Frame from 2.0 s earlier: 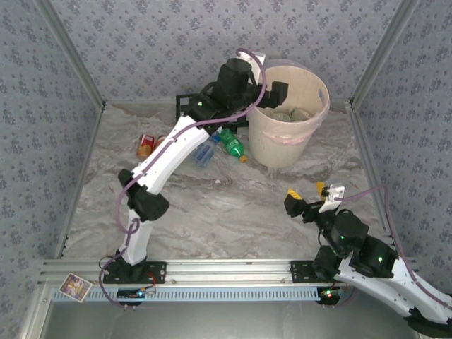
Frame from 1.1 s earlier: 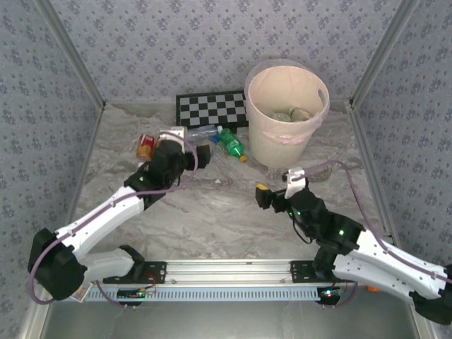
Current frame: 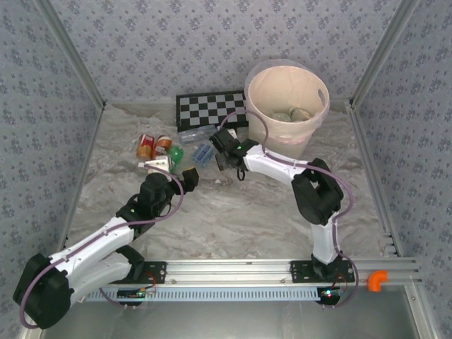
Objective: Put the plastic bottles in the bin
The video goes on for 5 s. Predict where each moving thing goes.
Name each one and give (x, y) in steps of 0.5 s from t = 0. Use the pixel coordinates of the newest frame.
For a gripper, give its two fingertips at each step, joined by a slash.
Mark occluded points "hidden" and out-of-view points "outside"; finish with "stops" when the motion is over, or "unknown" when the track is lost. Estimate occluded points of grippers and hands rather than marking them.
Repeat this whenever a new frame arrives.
green bottle with orange cap: hidden (230, 145) (230, 144) (226, 139) (218, 120) (249, 87) (299, 77) (311, 85) (292, 107) stops
robot's right gripper: (226, 160)/(242, 155) (233, 160)/(247, 156) (237, 161)/(247, 158) (233, 161)/(239, 158) (227, 143)/(235, 140) (251, 115)/(260, 113) (301, 104)/(309, 104) (311, 108)/(320, 109) (297, 106)/(325, 109) (262, 115)/(292, 113) (219, 139)/(246, 133)

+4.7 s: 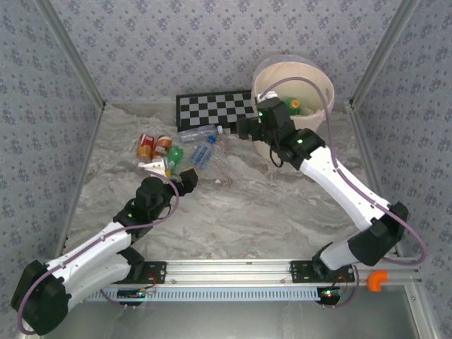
water bottle with blue cap: (202, 154) (202, 154) (202, 154) (202, 154) (205, 156) (214, 160) (233, 152) (260, 128) (286, 105) (302, 88) (297, 91)
robot's right gripper: (245, 122)/(273, 118) (211, 146)/(236, 140) (211, 145)/(233, 145) (207, 142)/(225, 144) (201, 141)/(219, 144) (210, 158)/(228, 158) (212, 160)/(225, 158) (220, 134)/(234, 133) (271, 93)/(288, 95) (304, 68)/(320, 72) (295, 70)/(319, 76)

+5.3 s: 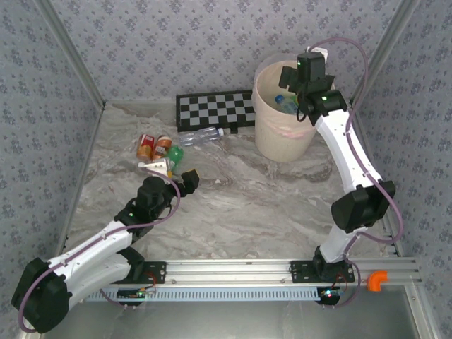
green bottle with yellow cap: (174, 159) (174, 159) (174, 159) (174, 159) (173, 160) (173, 161) (176, 161) (186, 157) (195, 139) (216, 119) (243, 97)
robot's left gripper: (171, 173)/(193, 170) (172, 174)/(194, 171) (162, 172)/(186, 168) (146, 172)/(170, 165) (150, 167)/(174, 161) (161, 165)/(181, 161) (167, 171)/(185, 168) (176, 167)/(191, 167) (179, 156)/(195, 156) (213, 112)/(231, 113) (257, 78)/(275, 80)
robot's right gripper: (291, 73)/(320, 79) (275, 93)/(306, 95) (255, 139)/(283, 135) (253, 159)/(278, 154) (253, 162)/(278, 157) (255, 160)/(280, 156) (258, 158)/(282, 155) (259, 159)/(283, 156) (261, 159)/(285, 157) (267, 159)/(291, 158) (269, 158)/(293, 157)

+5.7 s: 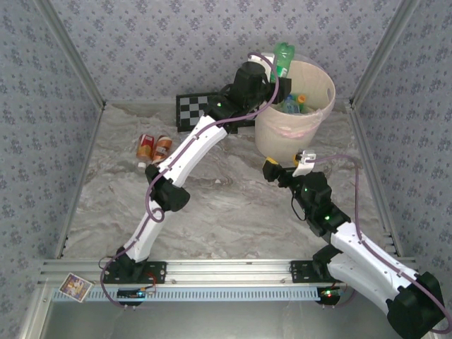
green bottle with yellow cap: (281, 67) (278, 87) (275, 103) (272, 101) (270, 99) hidden (268, 97) stops
robot's left gripper: (268, 79)/(285, 81) (263, 76)/(290, 80) (262, 78)/(289, 82) (262, 81)/(288, 85) (263, 86)/(286, 87) (266, 91)/(289, 94) (223, 105)/(249, 110) (167, 147)/(191, 143) (163, 147)/(184, 140) (175, 124)/(196, 118) (180, 136)/(200, 131)
robot's right gripper: (269, 158)/(293, 157) (269, 158)/(293, 157) (269, 158)/(292, 157) (268, 158)/(292, 158) (268, 158)/(292, 158) (268, 159)/(291, 158) (265, 160)/(289, 159) (242, 161)/(266, 155) (222, 166)/(247, 157) (232, 169)/(258, 160) (236, 173)/(262, 165)

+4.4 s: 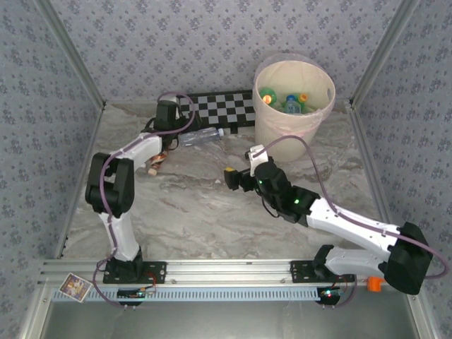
clear bottle with white cap: (201, 136) (202, 137) (211, 138) (215, 139) (217, 141) (216, 141) (215, 141) (214, 141) (212, 141) (217, 150) (220, 157)
robot's left gripper: (174, 125)/(195, 118) (179, 134)/(199, 130) (190, 147)/(210, 144) (200, 148)/(218, 150) (204, 154)/(216, 156) (201, 148)/(214, 150) (201, 152)/(216, 155) (204, 157)/(213, 159) (203, 155)/(212, 157) (205, 167)/(215, 171) (209, 175)/(217, 180)
robot's right gripper: (229, 168)/(255, 160) (236, 172)/(262, 164) (237, 175)/(263, 168) (240, 176)/(266, 168) (243, 173)/(268, 167) (245, 171)/(271, 165) (245, 171)/(271, 165) (245, 171)/(271, 165) (243, 170)/(268, 164) (237, 148)/(253, 146) (235, 143)/(247, 143)

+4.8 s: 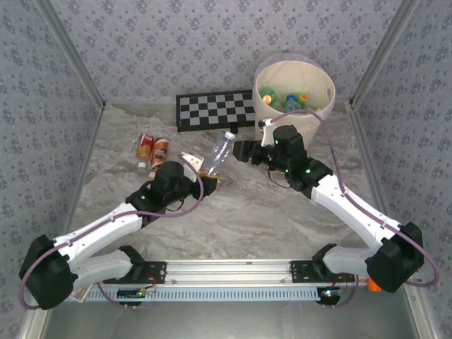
clear bottle with white cap: (219, 155) (221, 159) (223, 162) (226, 163) (229, 163) (231, 162) (234, 162) (238, 161) (254, 144) (290, 107) (306, 84)
robot's left gripper: (207, 172)/(216, 177) (210, 177)/(219, 183) (212, 179)/(220, 185) (210, 178)/(220, 185) (200, 171)/(220, 184) (188, 171)/(212, 181) (181, 172)/(207, 179) stops
robot's right gripper: (234, 145)/(248, 144) (234, 142)/(245, 142) (231, 142)/(239, 143) (231, 141)/(235, 142) (236, 138)/(241, 139) (243, 136)/(248, 136) (245, 135)/(250, 135) (248, 134)/(254, 134) (266, 120)/(273, 119) (310, 82)/(319, 83) (330, 56)/(338, 58)

